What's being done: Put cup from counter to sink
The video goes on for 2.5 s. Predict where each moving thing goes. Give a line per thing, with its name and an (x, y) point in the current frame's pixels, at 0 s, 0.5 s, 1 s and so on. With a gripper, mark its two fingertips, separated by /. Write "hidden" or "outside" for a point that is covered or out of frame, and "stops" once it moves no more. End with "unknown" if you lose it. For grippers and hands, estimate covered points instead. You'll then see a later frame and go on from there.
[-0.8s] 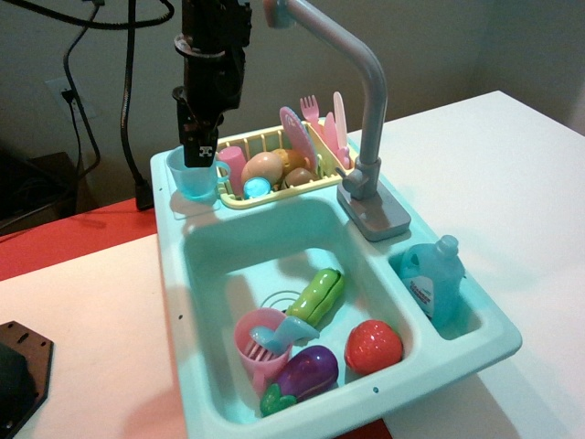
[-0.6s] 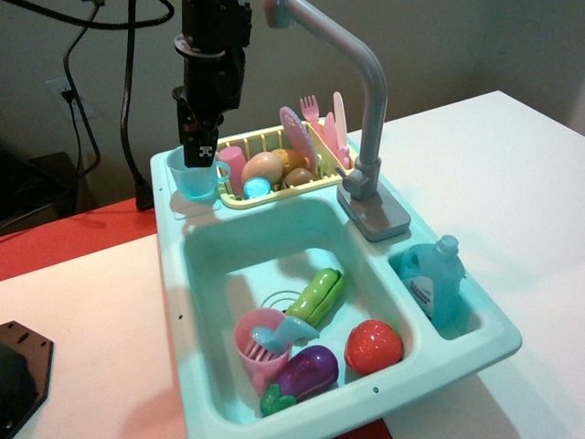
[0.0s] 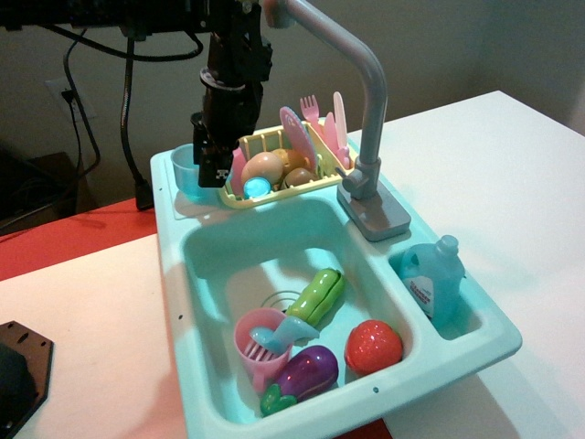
blue cup: (198, 171) (202, 168) (209, 160) (231, 184) (253, 207) (275, 231)
gripper: (212, 187)/(210, 170) (209, 186)/(210, 172) (210, 181)/(211, 170) (233, 207)/(233, 196) (256, 234)/(256, 222) (279, 260)/(278, 248)

